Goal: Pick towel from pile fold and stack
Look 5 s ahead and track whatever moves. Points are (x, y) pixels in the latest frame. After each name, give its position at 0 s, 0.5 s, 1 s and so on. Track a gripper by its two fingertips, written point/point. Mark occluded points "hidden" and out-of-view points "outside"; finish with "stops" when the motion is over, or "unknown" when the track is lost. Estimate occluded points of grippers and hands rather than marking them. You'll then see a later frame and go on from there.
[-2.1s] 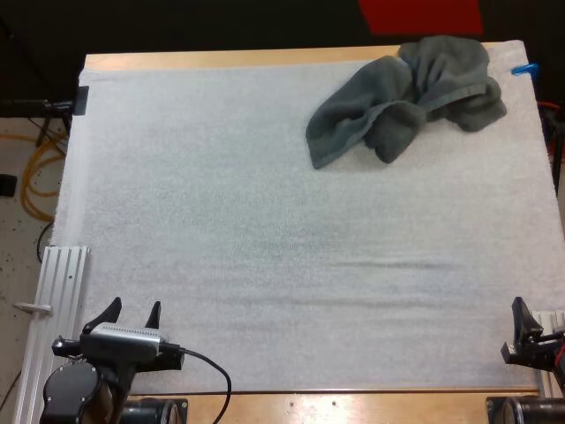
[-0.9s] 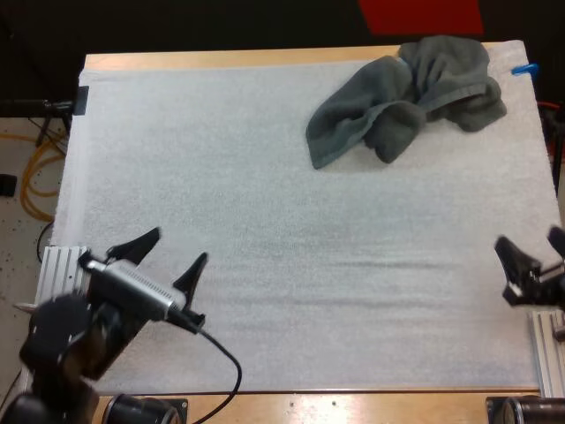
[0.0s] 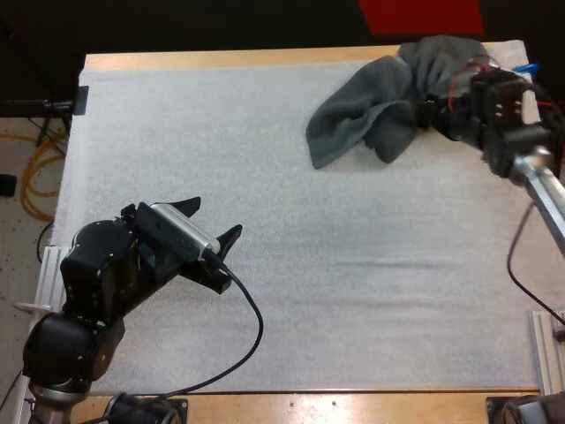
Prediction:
dark grey washcloth: (367, 111) (366, 111) (380, 94) (430, 72) (439, 175) (384, 240) (327, 250) (279, 257) (272, 255) stops
robot's left gripper: (202, 205)/(239, 226) (202, 205)/(239, 226) (202, 205)/(239, 226) (202, 205)/(239, 226) (208, 227)/(243, 249) (202, 237)/(237, 260) (201, 238)/(236, 262) (197, 241)/(232, 266) (182, 253)/(220, 273) (174, 270)/(213, 288) (174, 271)/(212, 289)
robot's right gripper: (423, 107)/(463, 105) (400, 122)/(425, 130) (405, 89)/(406, 89) outside (464, 114)/(464, 114) (340, 199)/(341, 199) (264, 211)/(272, 205) (256, 222)/(288, 187) (308, 222)/(341, 193) (289, 256)/(317, 235) (280, 246)/(304, 233)

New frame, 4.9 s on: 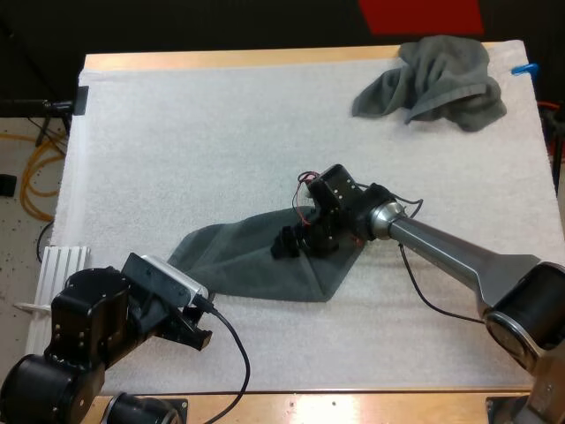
dark grey washcloth: (272, 255) (272, 256) (276, 263) (284, 275) (288, 283) (286, 283) (285, 283) (290, 281) (300, 279) (307, 277) (312, 274)
robot's left gripper: (174, 271)/(212, 289) (174, 271)/(212, 289) (174, 271)/(212, 289) (186, 255)/(223, 272) (195, 274)/(229, 292) (203, 287)/(234, 307) (213, 295)/(225, 302) (228, 229)/(229, 230) (226, 206)/(227, 207) (207, 264)/(208, 265) (243, 205)/(244, 205)
robot's right gripper: (282, 249)/(306, 235) (288, 245)/(296, 241) (306, 255)/(306, 255) (312, 346)/(312, 345) (342, 342)/(342, 342) (342, 341)/(342, 340) (342, 341)/(342, 340) (365, 255)/(365, 254) (386, 206)/(387, 205) (395, 271)/(396, 270) (397, 210)/(397, 210)

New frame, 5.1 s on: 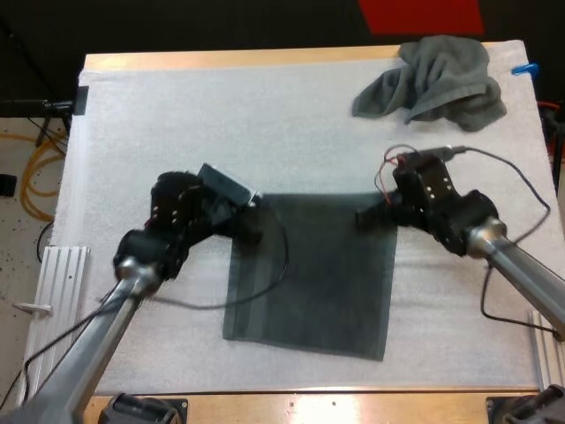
dark grey washcloth: (313, 274) (314, 249) (312, 242) stops
robot's left gripper: (251, 192)/(252, 193) (257, 161)/(258, 162) (223, 112)/(252, 121) (173, 183)/(206, 191) (174, 269)/(204, 273) (178, 271)/(208, 274) (178, 268)/(208, 272) (178, 269)/(208, 272) (218, 295)/(242, 294) (234, 298)/(257, 294) (251, 295)/(251, 295)
robot's right gripper: (394, 196)/(394, 196) (397, 166)/(400, 165) (395, 120)/(442, 108) (454, 170)/(512, 156) (438, 282)/(483, 279) (395, 299)/(428, 306) (374, 301)/(400, 310) (367, 306)/(383, 310) (383, 298)/(384, 298) stops

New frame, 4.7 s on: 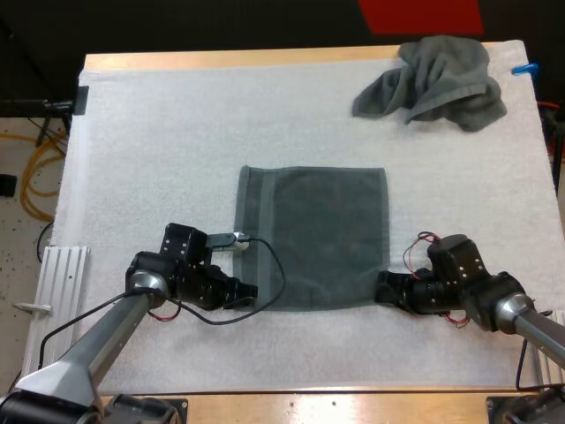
dark grey washcloth: (312, 238) (313, 243) (312, 234) (311, 225) (310, 221) (310, 220) (311, 219) (311, 219) (311, 219) (311, 219) (336, 220)
robot's left gripper: (243, 294)/(255, 292) (250, 305)/(250, 305) (250, 279)/(250, 279) (249, 226)/(250, 226) (248, 205)/(248, 205) (239, 182)/(251, 172) (219, 148)/(241, 146) (196, 211)/(227, 210) (191, 225)/(224, 223) stops
robot's right gripper: (384, 295)/(384, 295) (388, 298)/(388, 298) (384, 283)/(384, 283) (388, 224)/(388, 224) (375, 195)/(375, 195) (359, 166)/(380, 176) (375, 176)/(406, 175) (413, 224)/(451, 220) (392, 212)/(425, 210) (363, 202)/(389, 204) (369, 220)/(370, 220)

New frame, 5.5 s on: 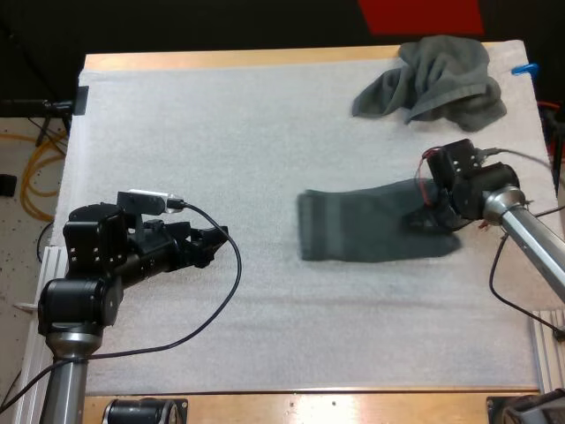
dark grey washcloth: (379, 223) (370, 223) (361, 223) (359, 222) (359, 222) (359, 222) (360, 222) (359, 223) (264, 208) (216, 208) (186, 213)
robot's left gripper: (195, 226)/(226, 225) (196, 226)/(228, 225) (196, 226)/(228, 225) (202, 227)/(234, 229) (264, 217)/(294, 220) (308, 223)/(337, 219) (331, 222)/(359, 212) (348, 229)/(363, 225) (266, 200)/(267, 200) (147, 206)/(155, 205) (87, 199)/(126, 193)
robot's right gripper: (444, 217)/(444, 216) (394, 215)/(395, 215) (354, 216)/(355, 216) (324, 209)/(355, 201) (373, 199)/(414, 179) (430, 238)/(479, 217) (450, 246)/(503, 228) (450, 246)/(503, 229) (447, 238)/(501, 220) stops

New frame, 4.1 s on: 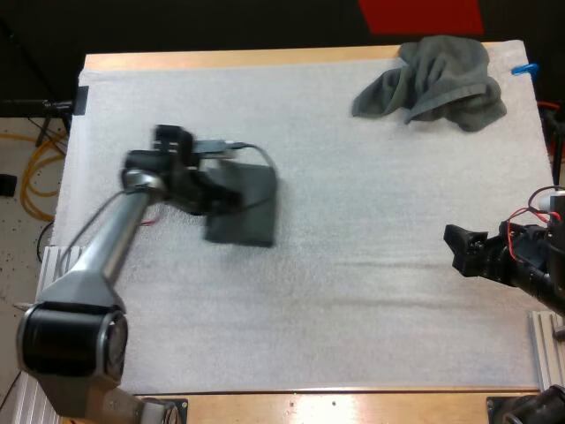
dark grey washcloth: (240, 204) (210, 209) (180, 214) (162, 217) stops
robot's left gripper: (232, 199)/(233, 199) (129, 212)/(148, 208) (78, 187)/(118, 180) (131, 156)/(178, 159) (105, 194)/(157, 199) (74, 247)/(128, 247) (36, 343)/(96, 340) (52, 366)/(109, 364) (79, 307)/(132, 308) (105, 298)/(153, 299) (105, 298)/(153, 299)
robot's right gripper: (447, 236)/(500, 218) (447, 236)/(500, 218) (447, 236)/(500, 218) (437, 240)/(487, 217) (497, 208)/(555, 191) (543, 232)/outside outside outside (563, 290)/outside (533, 287)/outside (530, 294)/outside

